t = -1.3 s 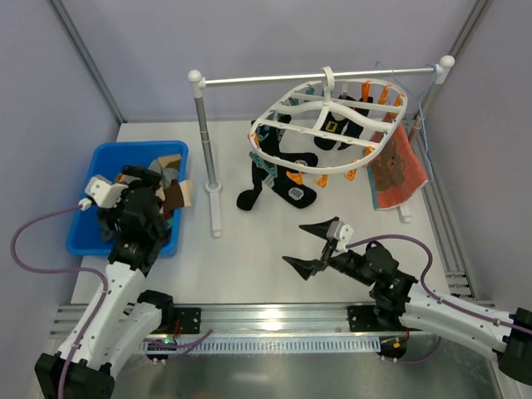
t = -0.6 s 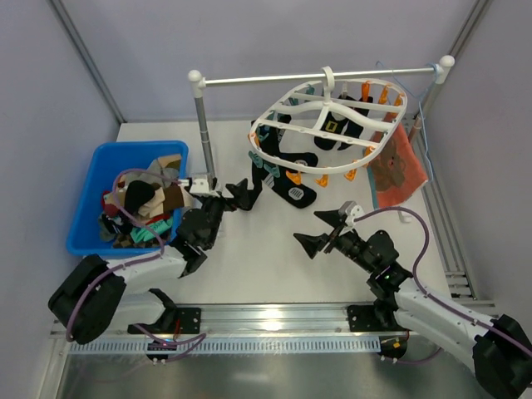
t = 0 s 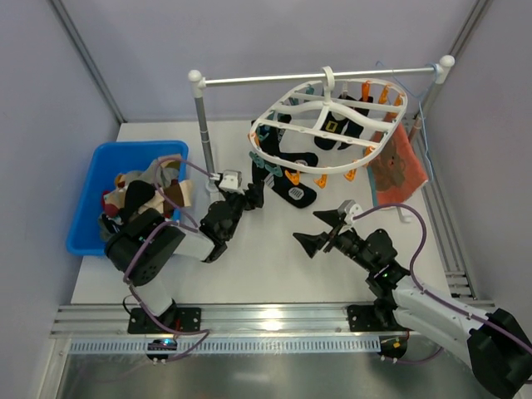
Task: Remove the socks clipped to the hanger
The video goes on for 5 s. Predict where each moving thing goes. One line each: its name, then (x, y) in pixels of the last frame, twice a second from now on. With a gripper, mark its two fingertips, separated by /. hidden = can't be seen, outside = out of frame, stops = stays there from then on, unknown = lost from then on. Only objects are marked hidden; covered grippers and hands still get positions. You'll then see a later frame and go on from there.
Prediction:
white round clip hanger: (328, 125) (332, 123) (335, 121) (339, 120) stops
black sock with white stripes: (255, 181) (267, 191) (279, 201) (291, 211) (290, 211) (295, 216) (297, 218) stops
black and red Santa sock: (342, 123) (329, 121) (316, 118) (303, 116) stops
robot's left gripper: (242, 178)/(262, 181) (263, 186)/(264, 187) (283, 216)/(283, 217) (301, 228)/(301, 228) (297, 223)/(297, 223) (305, 230)/(306, 230) (311, 232)/(312, 233) (256, 201)/(286, 211) (256, 174)/(285, 182) (268, 168)/(294, 175) (285, 168)/(294, 170)
robot's right gripper: (294, 233)/(313, 213) (294, 233)/(314, 214) (298, 230)/(318, 211) (304, 232)/(324, 211) (296, 243)/(313, 219) (288, 253)/(303, 228) (300, 231)/(302, 229) stops

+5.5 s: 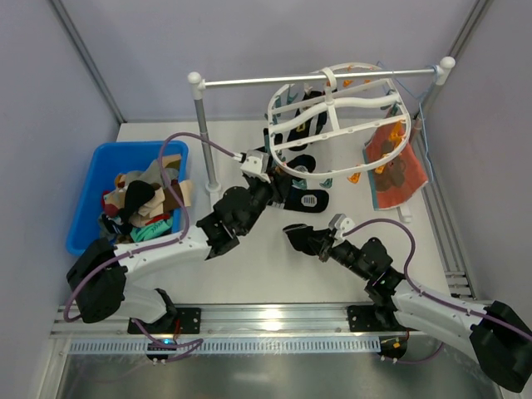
black sock with white stripes: (303, 239) (299, 243) (292, 240) (286, 238) (280, 229) (231, 206) (154, 162) (127, 167) (126, 177) (126, 182) (127, 186)
robot's left gripper: (284, 168)/(291, 170) (251, 186)/(280, 194) (261, 206)/(283, 225) (270, 218)/(287, 238) (274, 224)/(274, 224) (230, 203)/(230, 203) (142, 159)/(142, 158) (119, 177)/(119, 176) (128, 194)/(140, 167) (176, 176)/(195, 160) (234, 172)/(258, 174)
robot's right gripper: (301, 232)/(301, 232) (296, 235)/(296, 234) (280, 234)/(281, 233) (279, 231)/(279, 230) (278, 231)/(283, 224) (278, 240)/(294, 219) (287, 240)/(305, 218) (290, 243)/(308, 221) stops

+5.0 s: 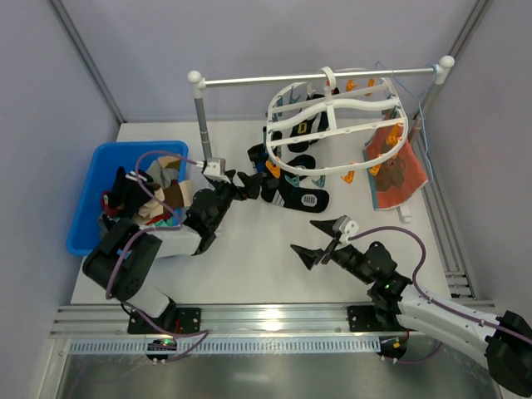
black sock with blue and grey patches: (282, 188) (285, 189) (289, 191) (288, 200) (295, 208) (306, 212) (307, 212) (305, 214) (304, 216) (307, 218) (308, 218)
black sock with blue and grey patches: (287, 159) (287, 159) (287, 159) (285, 159) (279, 165) (283, 174) stops
black and red Santa sock: (309, 121) (311, 123) (313, 125) (313, 128) (290, 127) (280, 123) (278, 125) stops
robot's left gripper: (236, 170)/(260, 173) (256, 168)/(261, 169) (272, 172)/(273, 172) (277, 197)/(277, 197) (287, 211)/(287, 211) (311, 219)/(312, 219) (307, 218)/(307, 218) (301, 221)/(302, 221) (299, 223)/(300, 224) (301, 227)/(301, 227) (314, 232)/(315, 232)
robot's right gripper: (291, 244)/(310, 222) (290, 246)/(309, 224) (291, 243)/(310, 223) (294, 238)/(315, 219) (299, 230)/(321, 212) (311, 226)/(334, 206) (299, 229)/(321, 209) (294, 231)/(315, 211) (294, 231)/(315, 211) (296, 232)/(317, 214) (294, 234)/(313, 216)

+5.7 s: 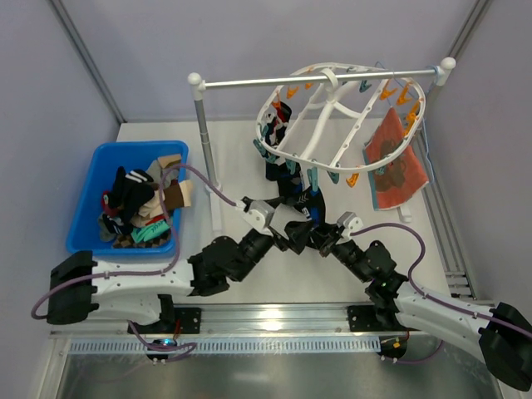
black sock with blue and grey patches: (310, 216) (309, 216) (309, 216) (309, 216) (309, 215) (309, 216) (308, 217) (289, 219) (269, 220) (206, 193) (166, 158)
robot's left gripper: (285, 199)/(315, 219) (285, 185)/(308, 203) (300, 176)/(321, 189) (307, 167)/(323, 176) (317, 167)/(317, 167) (305, 169)/(320, 179) (290, 187)/(308, 200) (310, 208)/(319, 216) (270, 202)/(270, 202) (173, 170)/(174, 169) (121, 109)/(122, 108)
robot's right gripper: (305, 223)/(306, 222) (305, 223)/(306, 222) (305, 223)/(307, 222) (305, 224)/(306, 223) (304, 225)/(306, 223) (302, 229)/(303, 228) (301, 229)/(302, 228) (301, 230)/(302, 229) (292, 238)/(312, 219) stops

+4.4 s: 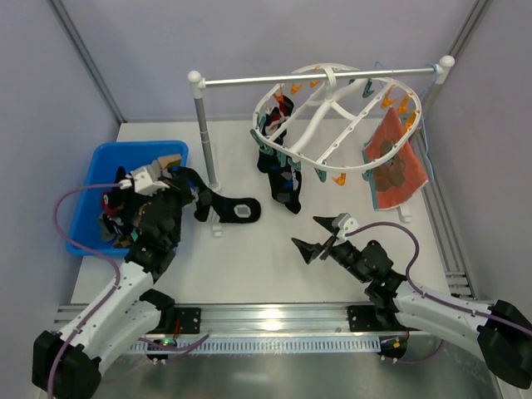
black sock with blue and grey patches: (214, 200) (169, 161) (153, 157) (153, 168) (161, 166) stops
robot's left gripper: (184, 174)/(185, 173) (125, 108)/(126, 107) (85, 117)/(86, 117) (112, 159)/(126, 143) (115, 152)/(137, 129) (173, 155)/(199, 142) (235, 185)/(258, 193) (230, 177)/(253, 188) (228, 179)/(252, 190) (227, 181)/(251, 191) (232, 182)/(253, 194)
robot's right gripper: (293, 238)/(313, 217) (291, 240)/(311, 219) (290, 241)/(310, 220) (291, 239)/(311, 219) (290, 241)/(309, 220) (292, 238)/(312, 218) (289, 229)/(311, 212) (279, 220)/(301, 206) (284, 211)/(286, 210) (285, 210)/(286, 209) (309, 219)/(309, 218)

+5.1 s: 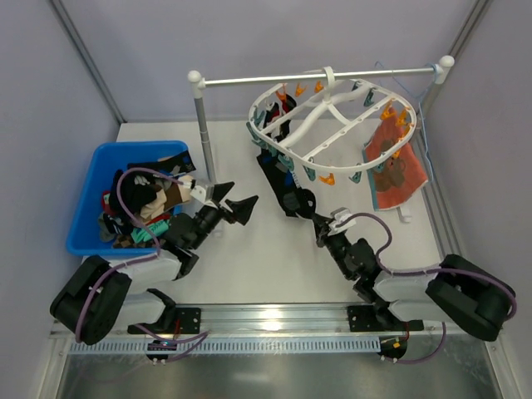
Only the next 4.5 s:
black sock with blue and grey patches: (286, 185) (305, 198) (306, 197) (305, 196) (305, 197) (305, 197) (308, 208) (315, 231) (308, 243) (302, 246)
robot's left gripper: (236, 183)/(258, 196) (258, 155)/(285, 166) (246, 148)/(275, 158) (254, 152)/(278, 166) (261, 149)/(282, 161) (268, 143)/(284, 152) (277, 144)/(278, 145) (269, 140)/(280, 146) (253, 164)/(272, 173) (247, 199)/(268, 210)
robot's right gripper: (312, 213)/(313, 212) (328, 201)/(329, 201) (330, 203)/(331, 202) (331, 203)/(332, 202) (331, 203)/(331, 202) (330, 203)/(331, 203) (330, 203)/(331, 203) (328, 204)/(329, 203) (318, 211)/(319, 210) (298, 231)/(318, 219)

